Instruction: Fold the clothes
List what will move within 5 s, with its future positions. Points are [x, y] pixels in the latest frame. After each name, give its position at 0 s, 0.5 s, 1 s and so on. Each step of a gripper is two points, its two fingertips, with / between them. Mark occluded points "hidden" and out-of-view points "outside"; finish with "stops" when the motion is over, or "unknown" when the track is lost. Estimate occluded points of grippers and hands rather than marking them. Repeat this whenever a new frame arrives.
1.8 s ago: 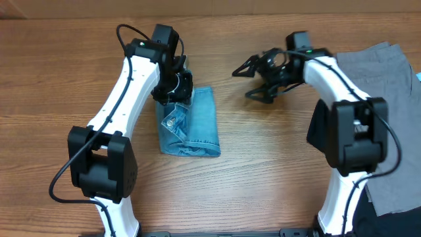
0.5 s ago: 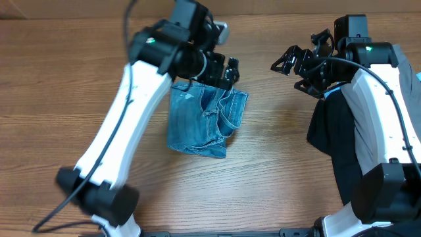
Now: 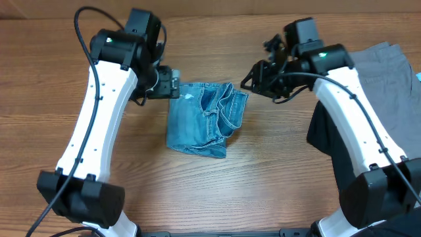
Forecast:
folded blue denim jeans: [205, 119] [205, 119] [206, 123] [207, 126] [207, 128] [207, 128] [208, 129] [214, 125] [215, 125] [214, 127] [210, 132]
robot's left gripper: [145, 96]/[174, 93] [184, 105]/[194, 104] [183, 121]/[193, 119] [163, 134]/[173, 130] [151, 116]/[171, 110] [161, 110]/[185, 105] [163, 115]/[185, 110] [142, 103]/[173, 96] [158, 127]/[189, 123] [161, 142]/[189, 138] [152, 157]/[179, 151]
robot's right gripper: [241, 87]/[249, 90] [218, 108]/[219, 108] [219, 128]/[221, 129] [227, 135]/[227, 135] [222, 104]/[244, 107] [222, 95]/[233, 97] [229, 101]/[231, 101] [239, 82]/[269, 88] [235, 114]/[255, 117] [239, 141]/[243, 142] [251, 139]/[257, 140]

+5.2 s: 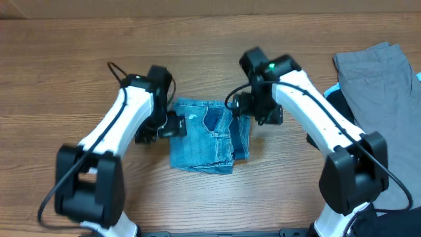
folded blue denim jeans: [208, 136] [208, 136] [211, 135] [214, 134] [213, 130] [116, 102] [64, 110] [76, 90] [87, 73] [89, 70] [89, 70]
robot's left gripper: [150, 142]/[180, 136] [150, 132]/[182, 127] [160, 144]/[189, 139] [172, 139]/[199, 136] [184, 127]/[186, 126] [80, 123]/[83, 118] [56, 146]/[56, 139] [72, 100]/[73, 92] [84, 107]/[93, 81] [80, 86]/[80, 86] [99, 113]/[99, 113]
robot's right gripper: [236, 118]/[265, 122] [232, 106]/[265, 109] [233, 102]/[266, 105] [234, 101]/[267, 104] [234, 101]/[267, 104] [233, 100]/[266, 103] [227, 94]/[260, 97] [228, 98]/[261, 101] [228, 100]/[260, 103] stops

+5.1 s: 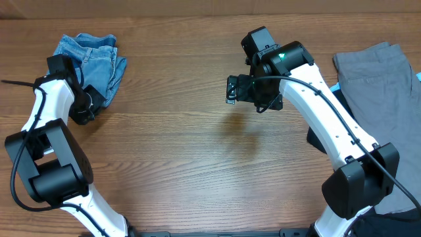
folded blue denim jeans: [89, 70] [87, 70] [86, 57] [85, 44] [81, 41] [80, 41] [83, 40] stops
robot's left gripper: [98, 113]/[98, 113] [95, 109]/[96, 108] [94, 90]/[95, 87] [104, 77]/[106, 73] [90, 77]/[92, 73] [88, 77]/[92, 71] [90, 80]/[101, 65] [83, 94]/[102, 76] [83, 78]/[87, 74] [73, 84]/[77, 80] [69, 79]/[72, 75]

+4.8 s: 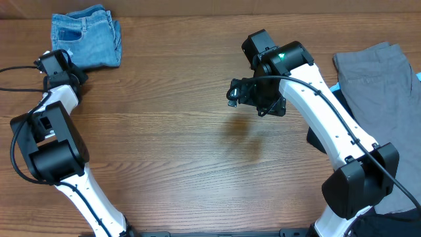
robot's left gripper: [68, 79]/[72, 75] [68, 78]/[73, 74] [60, 79]/[65, 74] [60, 85]/[69, 76] [38, 68]/[62, 45] [68, 86]/[92, 64] [77, 126]/[110, 110] [77, 139]/[113, 126] stops
robot's right gripper: [232, 106]/[265, 112] [232, 106]/[265, 112] [232, 106]/[265, 112] [232, 106]/[265, 111] [240, 96]/[275, 100] [282, 90]/[327, 96] [332, 135]/[377, 145] [336, 135]/[377, 149] [336, 137]/[377, 151] [336, 138]/[377, 152] [336, 140]/[378, 157]

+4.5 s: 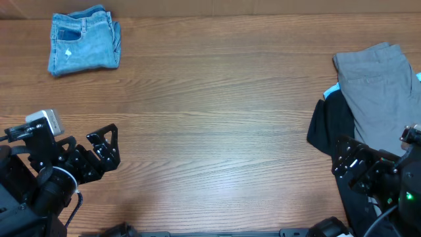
robot's left gripper: [75, 140]/[112, 126] [75, 140]/[112, 126] [74, 140]/[111, 126] [74, 140]/[111, 126] [74, 140]/[111, 126] [74, 140]/[111, 126] [74, 140]/[111, 126] [74, 140]/[111, 126] [74, 140]/[111, 126] [75, 143]/[112, 128] [98, 140]/[135, 135]
robot's right gripper: [336, 138]/[377, 152] [336, 140]/[378, 157] [319, 137]/[350, 153] [300, 137]/[325, 146] [302, 134]/[327, 138] [303, 130]/[330, 132] [308, 131]/[337, 135] [301, 134]/[336, 132] stops

